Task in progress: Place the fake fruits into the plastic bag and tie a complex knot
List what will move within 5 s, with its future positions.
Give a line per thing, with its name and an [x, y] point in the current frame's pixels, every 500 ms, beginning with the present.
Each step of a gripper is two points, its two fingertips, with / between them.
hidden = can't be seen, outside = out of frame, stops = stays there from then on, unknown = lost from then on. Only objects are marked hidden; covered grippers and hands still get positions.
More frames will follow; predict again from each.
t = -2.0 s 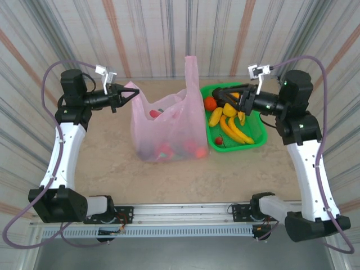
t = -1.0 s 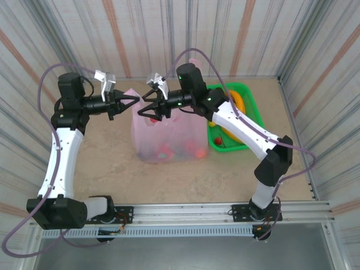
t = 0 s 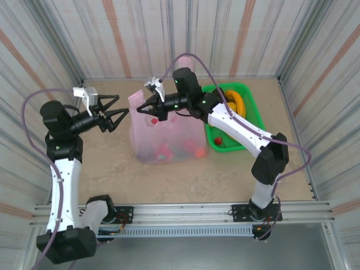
robot's left gripper: [119, 98]/[127, 110] [136, 110]/[143, 121] [140, 107]/[147, 118] [155, 116]/[156, 120] [157, 119]/[157, 120] [153, 113]/[156, 123] [148, 99]/[152, 113] [161, 107]/[161, 113] [164, 119]/[164, 120] [164, 122]/[164, 123] [164, 123]/[164, 124]
robot's right gripper: [138, 110]/[138, 110] [142, 108]/[142, 108] [143, 111]/[143, 111] [145, 112]/[145, 111] [147, 104]/[148, 95] [144, 97]/[144, 97] [146, 97]/[146, 97] [148, 96]/[148, 96] [153, 91]/[153, 91] [166, 81]/[168, 76] [190, 85]/[200, 73]

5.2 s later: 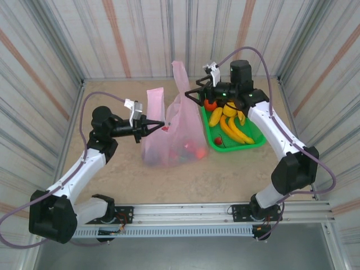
pink plastic bag with fruit: [175, 126] [174, 126] [170, 122] [166, 120] [171, 128] [178, 135] [179, 137] [179, 135] [182, 138] [185, 140] [185, 143]
robot's left gripper: [164, 124]/[164, 124] [164, 124]/[164, 124] [159, 122]/[159, 122] [138, 110]/[138, 110] [141, 113]/[141, 113] [158, 126]/[158, 126] [162, 132]/[162, 133] [162, 132]/[162, 132] [161, 132]/[161, 132] [158, 133]/[159, 133] [163, 134]/[163, 135]
robot's right gripper: [186, 94]/[196, 83] [182, 99]/[190, 88] [181, 97]/[182, 96] [199, 97]/[199, 97] [207, 111]/[207, 111] [207, 117]/[207, 117] [207, 124]/[209, 117] [202, 118]/[204, 104] [200, 111]/[200, 108] [217, 114]/[217, 114] [213, 118]/[213, 118]

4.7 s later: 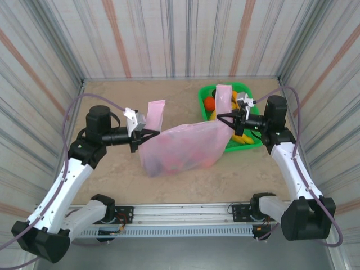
pink plastic bag with fruit: [186, 141] [185, 144] [183, 147] stops
robot's left gripper: [159, 132]/[159, 133] [168, 139]/[168, 139] [175, 145]/[175, 145] [177, 144]/[177, 145] [179, 143]/[179, 143] [180, 142]/[180, 143] [181, 143]/[181, 143] [181, 143]/[181, 143] [181, 142]/[181, 142] [179, 138]/[179, 138] [171, 127]/[172, 137]
robot's right gripper: [217, 116]/[217, 116] [207, 120]/[207, 120] [196, 127]/[196, 126] [194, 131]/[194, 129] [194, 133]/[193, 129] [194, 138]/[194, 128] [193, 139]/[192, 126] [192, 137]/[190, 127] [191, 131]/[191, 131] [191, 130]/[191, 130] [191, 128]/[191, 128]

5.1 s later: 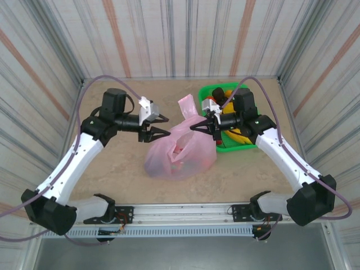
robot's left gripper: [168, 121]/[169, 134] [163, 98]/[168, 105] [175, 94]/[181, 103] [187, 93]/[192, 104] [193, 97]/[194, 112] [194, 103]/[191, 121] [193, 115]/[192, 134] [190, 118]/[191, 136] [189, 122]/[190, 134] [189, 127]/[190, 130] [188, 129]/[188, 129]

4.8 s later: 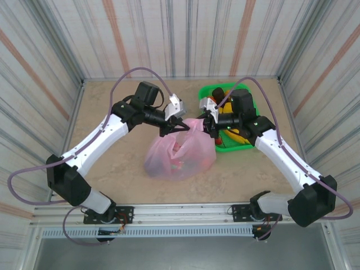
robot's left gripper: [188, 128]/[188, 129] [188, 129]/[188, 129] [187, 129]/[187, 129] [187, 129]/[187, 130] [187, 129]/[187, 130] [187, 128]/[187, 131] [180, 122]/[181, 132] [175, 126]/[176, 134] [176, 129]/[176, 129] [174, 125]/[174, 125] [175, 124]/[175, 124]
robot's right gripper: [190, 126]/[190, 124] [196, 133]/[200, 120] [201, 138]/[207, 117] [193, 132]/[197, 115] [189, 135]/[191, 122] [188, 131]/[189, 127] [188, 130]/[188, 130] [189, 128]/[189, 128] [190, 128]/[190, 128] [188, 126]/[188, 126] [185, 124]/[185, 124]

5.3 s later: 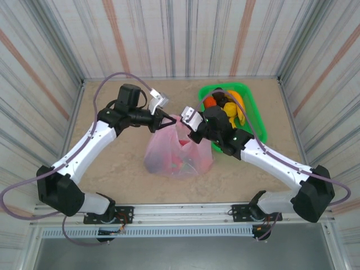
robot's left gripper: [175, 122]/[175, 122] [176, 118]/[176, 118] [173, 116]/[176, 118] [146, 111]/[155, 115] [145, 128]/[153, 129] [158, 130]/[165, 131] [162, 130]/[170, 133] [157, 129]/[167, 132] [141, 123]/[151, 125] [152, 134]/[157, 130] [162, 140]/[168, 136]
robot's right gripper: [183, 122]/[183, 122] [177, 120]/[177, 120] [173, 121]/[173, 121] [172, 121]/[172, 121] [171, 122]/[171, 122] [172, 123]/[172, 123] [170, 124]/[170, 124] [168, 123]/[168, 123] stops

